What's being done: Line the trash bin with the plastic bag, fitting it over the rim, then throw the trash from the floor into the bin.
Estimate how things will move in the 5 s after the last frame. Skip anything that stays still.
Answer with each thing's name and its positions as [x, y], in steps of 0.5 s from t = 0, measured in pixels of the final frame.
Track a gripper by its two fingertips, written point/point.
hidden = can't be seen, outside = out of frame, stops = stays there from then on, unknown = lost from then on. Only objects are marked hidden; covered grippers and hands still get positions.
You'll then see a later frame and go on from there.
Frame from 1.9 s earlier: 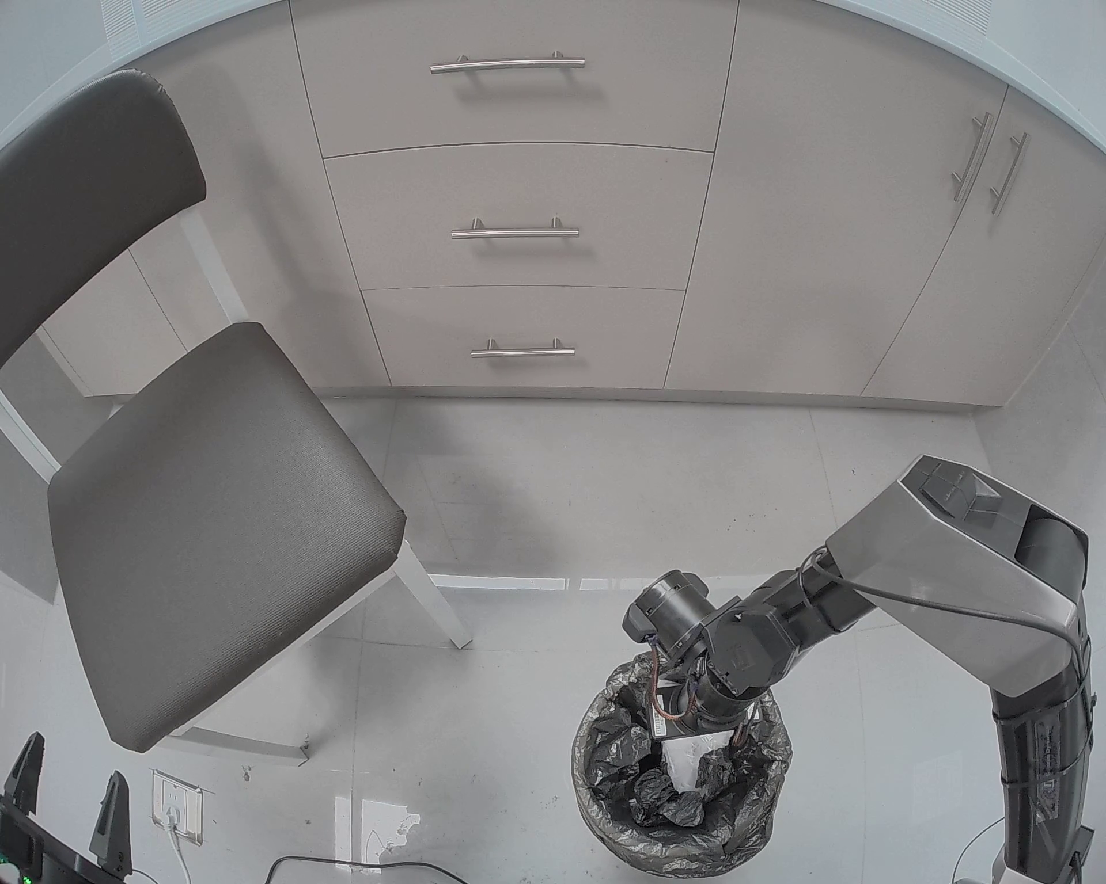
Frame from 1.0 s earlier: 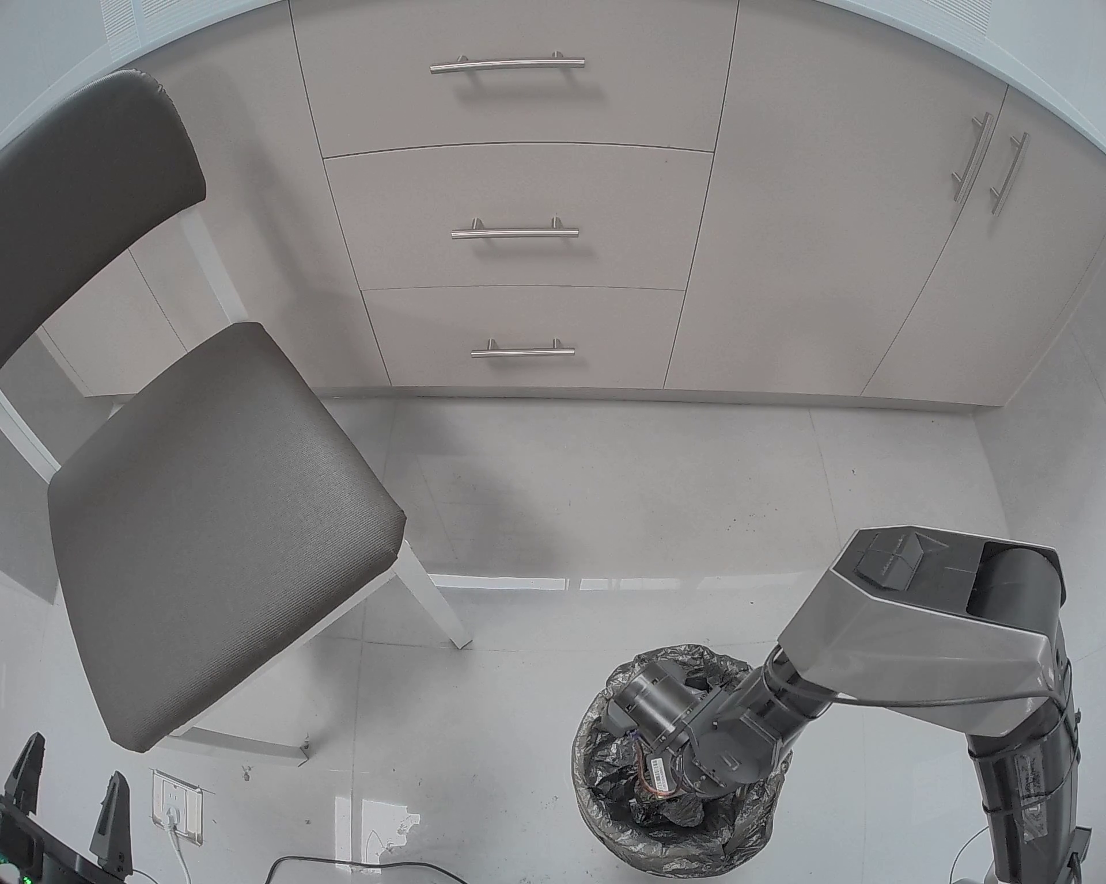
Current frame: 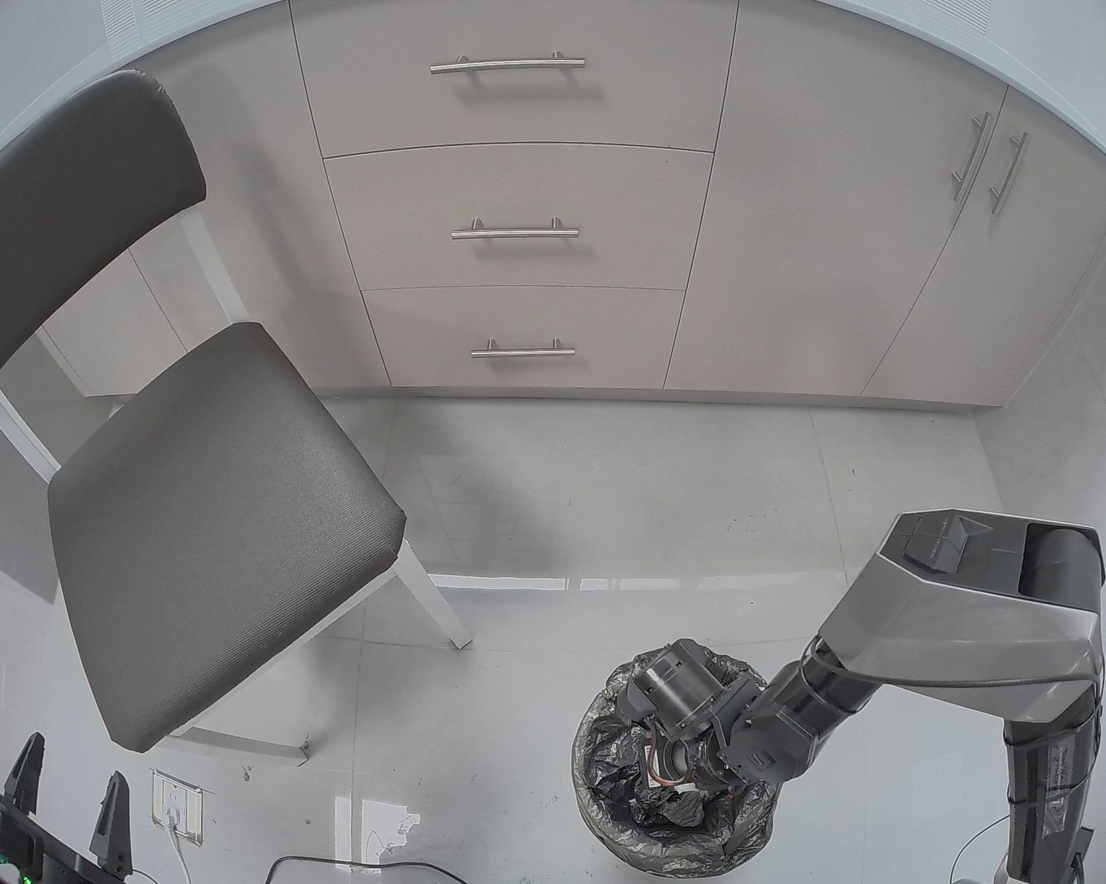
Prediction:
trash bin with black liner: [681, 761] [681, 759] [678, 743] [674, 721] [673, 723] [672, 726] [663, 735] [660, 743] stops
white crumpled wrapper: [695, 739] [694, 736] [691, 717] [688, 690] [687, 693] [686, 697] [681, 709] [679, 718] stops
right gripper: [667, 748]/[677, 748] [666, 692]/[676, 692] [667, 663]/[677, 663] [665, 641]/[675, 641] [663, 645]/[673, 645] [661, 648]/[671, 648] [656, 659]/[666, 659] [652, 686]/[662, 686] [648, 716]/[658, 716] [649, 698]/[660, 698] [648, 687]/[659, 687]

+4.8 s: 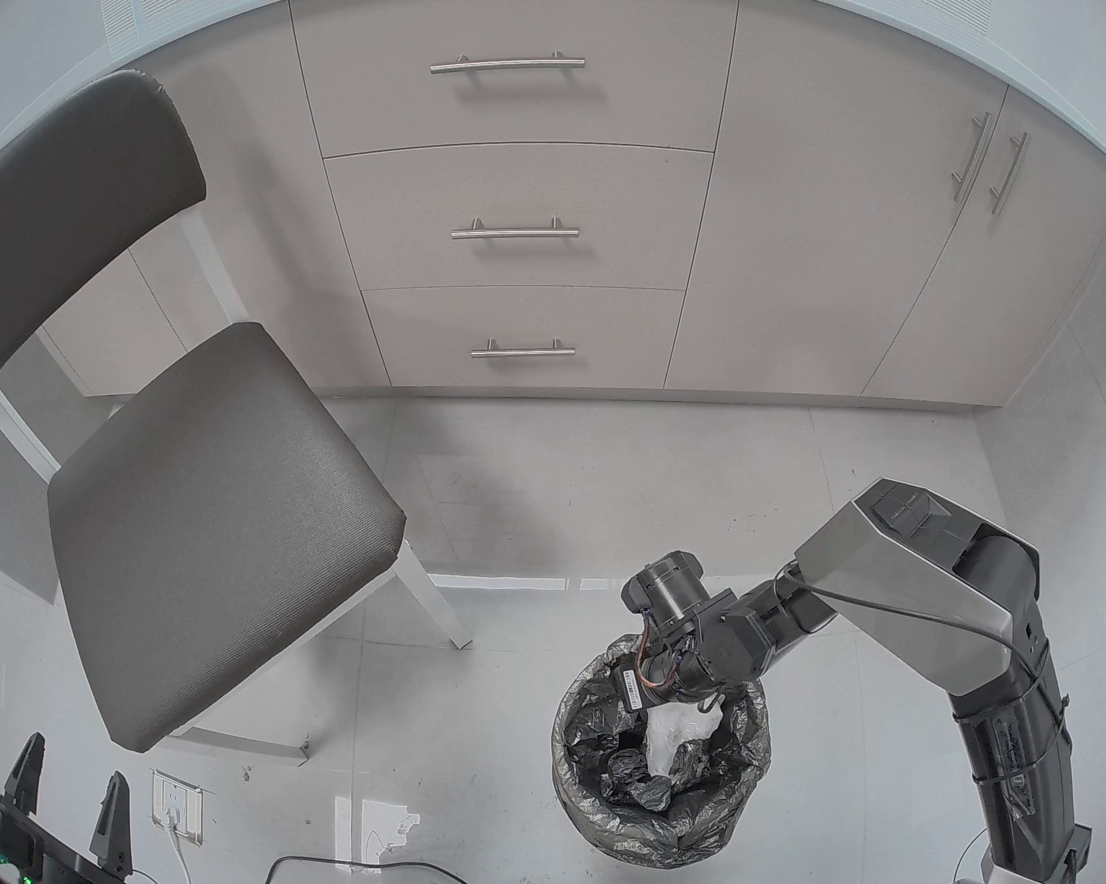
trash bin with black liner: [660, 749] [660, 749] [660, 742] [659, 723] [658, 704] [658, 698] [656, 693] [653, 689] [650, 689] [652, 703] [652, 703]
white crumpled wrapper: [679, 727] [679, 727] [678, 720] [676, 702] [674, 684] [668, 673] [666, 668] [668, 667] [668, 669] [664, 677] [664, 677]
right gripper: [650, 687]/[660, 687] [647, 687]/[657, 687] [642, 680]/[653, 680] [637, 662]/[647, 662] [631, 644]/[641, 644] [626, 633]/[636, 633] [624, 632]/[635, 632] [625, 639]/[635, 639] [629, 642]/[639, 642] [647, 619]/[657, 619] [682, 538]/[692, 538]

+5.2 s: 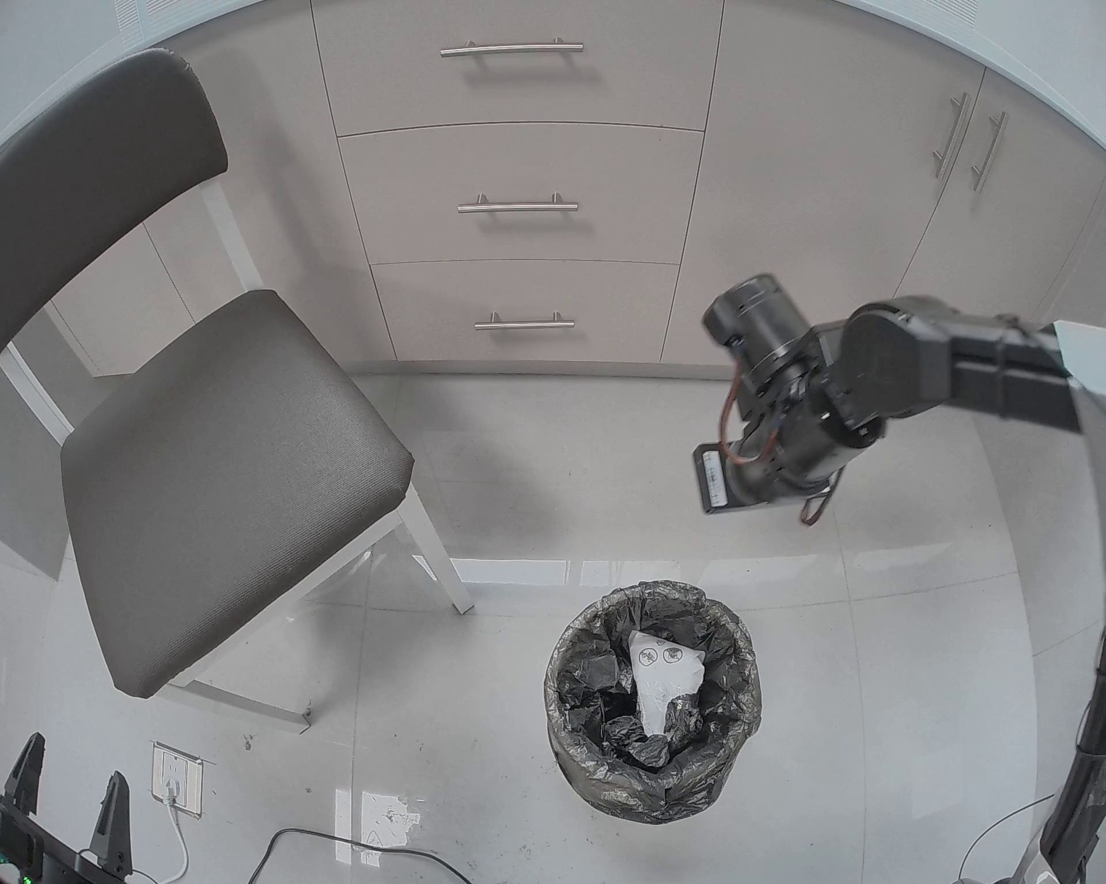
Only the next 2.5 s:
right gripper: [722, 487]/[733, 487] [990, 354]/[994, 361] outside outside outside [1099, 703]/[1105, 670]

